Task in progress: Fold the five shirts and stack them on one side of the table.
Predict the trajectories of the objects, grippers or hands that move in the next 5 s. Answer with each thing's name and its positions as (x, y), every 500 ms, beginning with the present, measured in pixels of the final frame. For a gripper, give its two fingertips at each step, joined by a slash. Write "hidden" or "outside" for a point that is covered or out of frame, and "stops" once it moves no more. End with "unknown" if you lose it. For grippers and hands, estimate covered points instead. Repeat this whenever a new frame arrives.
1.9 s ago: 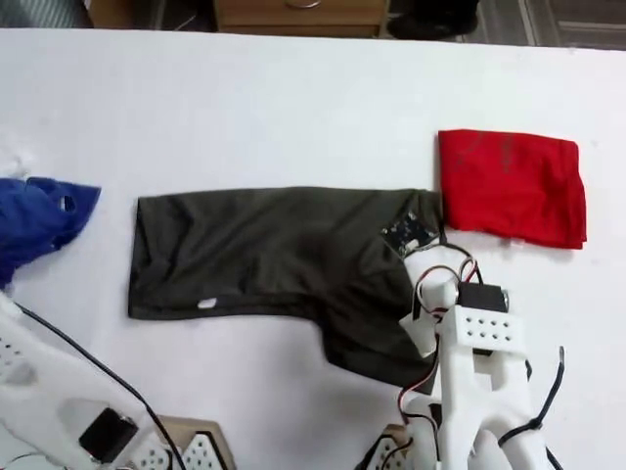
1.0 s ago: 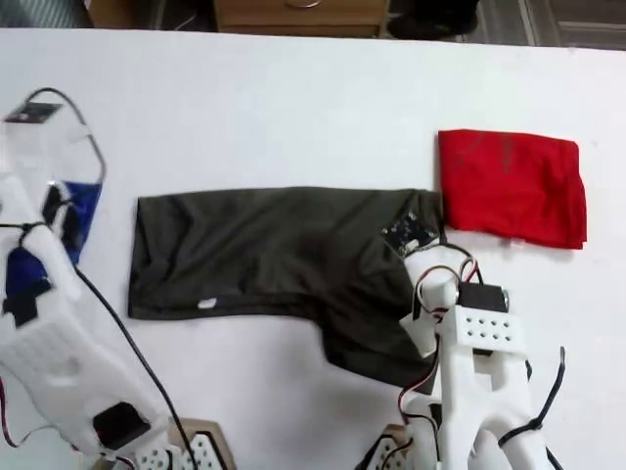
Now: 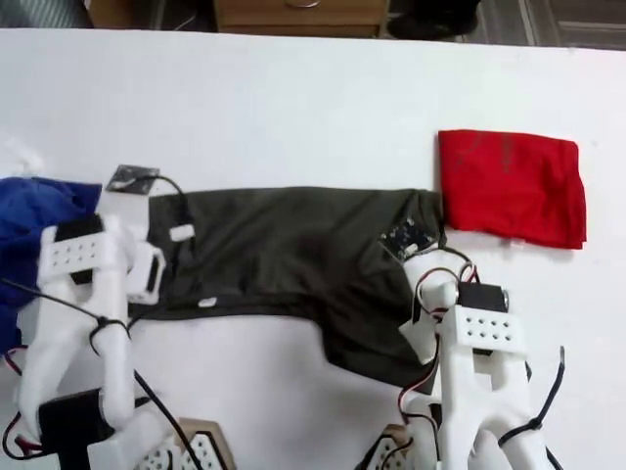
left gripper: (144, 277)/(136, 277) (152, 283)/(145, 283) (153, 292)/(146, 291) (148, 285)/(141, 283) (147, 282)/(139, 281) (149, 291)/(141, 290) (149, 300)/(142, 298) (144, 252)/(136, 250) (149, 223)/(141, 222) (147, 207)/(139, 206) (142, 198)/(134, 197)

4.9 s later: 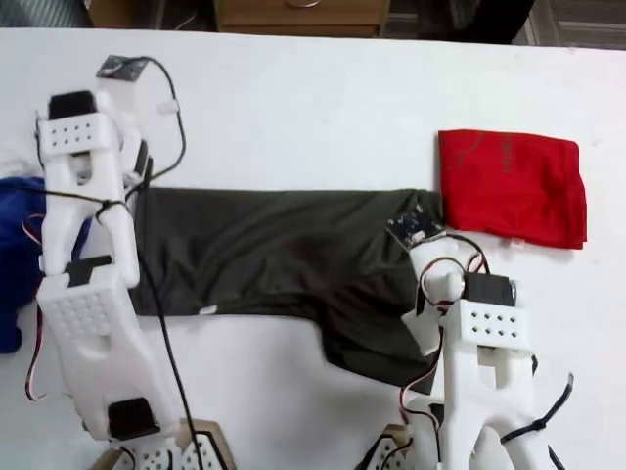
left gripper: (142, 194)/(134, 193) (142, 213)/(134, 212) (148, 262)/(140, 262) (151, 273)/(143, 273) (154, 282)/(146, 282) stops
right gripper: (417, 326)/(423, 321) (391, 338)/(397, 332) (381, 358)/(389, 347) (371, 365)/(381, 346) (362, 368)/(373, 343) (362, 353)/(370, 335) (362, 338)/(366, 327) (359, 310)/(362, 302) (358, 274)/(361, 266) (365, 246)/(369, 236) (372, 265)/(379, 249)

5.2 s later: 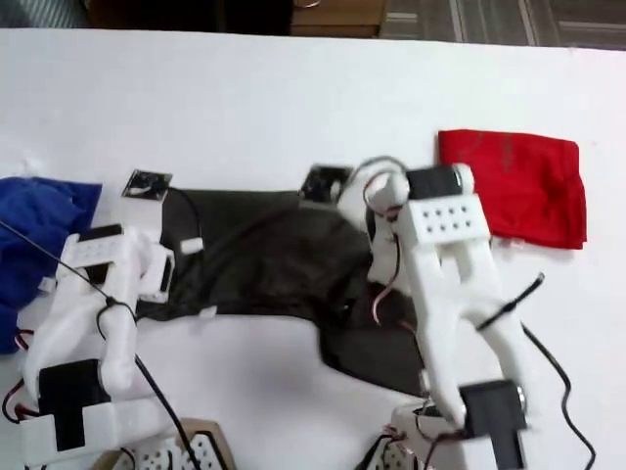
right gripper: (377, 278)/(384, 260) (365, 302)/(370, 294) (380, 282)/(385, 276) (387, 245)/(392, 239) (382, 223)/(387, 217) (375, 233)/(380, 227) (368, 243)/(373, 237) (356, 269)/(364, 258) (349, 334)/(357, 311) (345, 371)/(353, 347) (348, 367)/(351, 357)

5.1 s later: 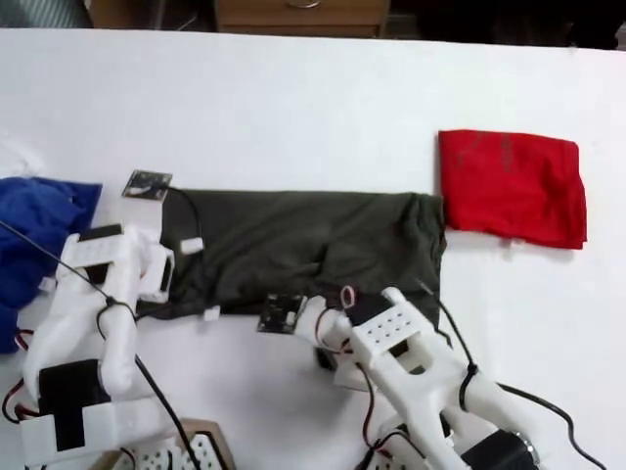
dark green shirt: (302, 270) (296, 262) (290, 254) (286, 248) stops
left gripper: (154, 282)/(146, 282) (154, 282)/(146, 282) (154, 282)/(146, 282) (154, 282)/(146, 282) (154, 282)/(146, 282) (154, 282)/(146, 282) (154, 282)/(146, 282) (154, 282)/(146, 282) (154, 282)/(146, 282) (152, 275)/(144, 275) (146, 254)/(137, 254)
right gripper: (348, 366)/(351, 358) (351, 314)/(355, 306) (355, 261)/(358, 253) (362, 216)/(368, 207) (388, 199)/(403, 185) (372, 225)/(385, 211) (371, 260)/(378, 253) (409, 216)/(415, 210) (410, 228)/(416, 222) (409, 262)/(415, 256) (424, 274)/(430, 269)

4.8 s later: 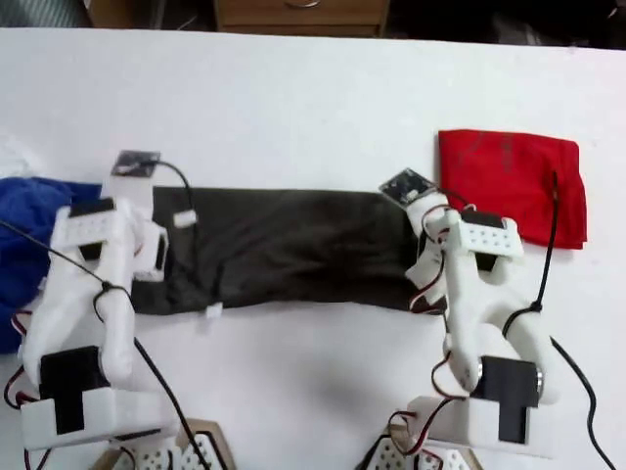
dark green shirt: (288, 250) (288, 250) (288, 250) (288, 250) (277, 253) (239, 259) (270, 255) (302, 251) (311, 251) (314, 253) (317, 254)
left gripper: (149, 264)/(141, 264) (141, 239)/(131, 239) (151, 250)/(126, 254) (152, 253)/(127, 257) (133, 255)/(125, 256) (107, 258)/(100, 261) (204, 239)/(197, 238) (301, 219)/(294, 216) (320, 223)/(314, 219) (321, 232)/(314, 228) (322, 242)/(315, 238)
right gripper: (419, 275)/(424, 269) (433, 273)/(439, 268) (483, 305)/(490, 303) (498, 326)/(505, 325) (489, 350)/(496, 349) stops

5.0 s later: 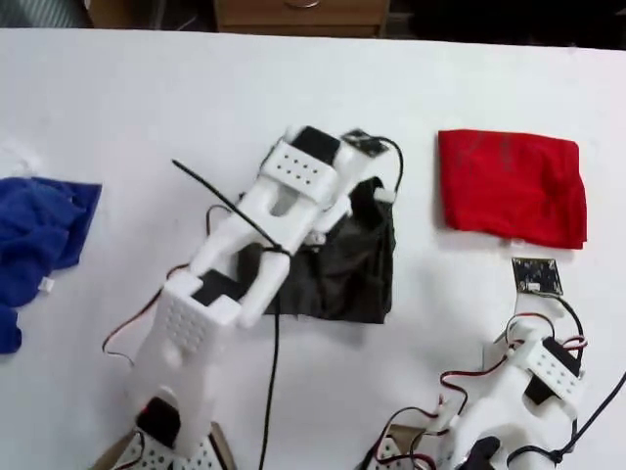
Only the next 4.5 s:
left gripper: (322, 242)/(315, 238) (368, 277)/(362, 271) (373, 271)/(367, 265) (379, 314)/(374, 307) (381, 264)/(376, 258) (362, 210)/(355, 206) (376, 212)/(369, 209) (321, 170)/(313, 167) (290, 224)/(282, 221) (259, 278)/(252, 274)

